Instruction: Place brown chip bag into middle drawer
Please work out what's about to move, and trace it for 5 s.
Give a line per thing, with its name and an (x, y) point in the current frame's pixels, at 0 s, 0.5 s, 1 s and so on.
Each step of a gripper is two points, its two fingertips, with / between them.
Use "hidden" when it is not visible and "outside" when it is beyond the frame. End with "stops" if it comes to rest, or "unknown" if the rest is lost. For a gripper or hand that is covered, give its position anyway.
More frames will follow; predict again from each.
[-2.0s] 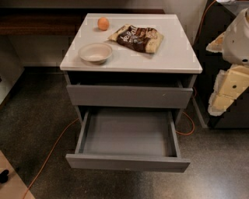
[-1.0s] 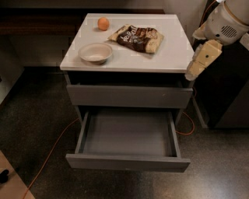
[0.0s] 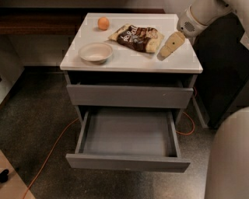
brown chip bag: (137, 38) (137, 38) (137, 38) (137, 38) (135, 38) (135, 38) (143, 37) (158, 35) (180, 34) (164, 50) (152, 66)
robot gripper: (160, 58)/(177, 27) (153, 55)/(171, 26) (146, 53)/(164, 26) (140, 52)/(159, 28) (139, 52)/(156, 30) (145, 44)/(150, 33) (156, 32)/(157, 26) (173, 17)/(173, 13) (194, 7)/(192, 3) (180, 26)/(179, 22) (166, 40)/(165, 36)

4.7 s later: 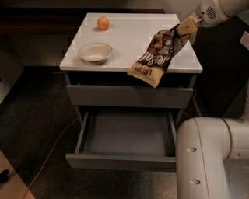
brown chip bag: (159, 56) (148, 71) (139, 79) (129, 91) (128, 93) (130, 92) (131, 96) (134, 105) (136, 114) (139, 123) (142, 126)
robot gripper: (175, 32)/(174, 28) (161, 44)/(160, 40) (151, 49)/(149, 45) (138, 61)/(136, 56) (132, 63)/(131, 58) (131, 65)/(130, 61) (131, 72)/(129, 68) (132, 83)/(130, 79) (135, 94)/(133, 91) (137, 106)/(135, 103) (140, 112)/(138, 108)

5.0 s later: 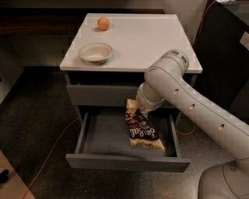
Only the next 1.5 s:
brown chip bag: (142, 126) (142, 129) (141, 131) (143, 137)
robot gripper: (140, 112)/(138, 108) (141, 116)/(139, 113) (140, 119)/(138, 116) (142, 125)/(134, 114)

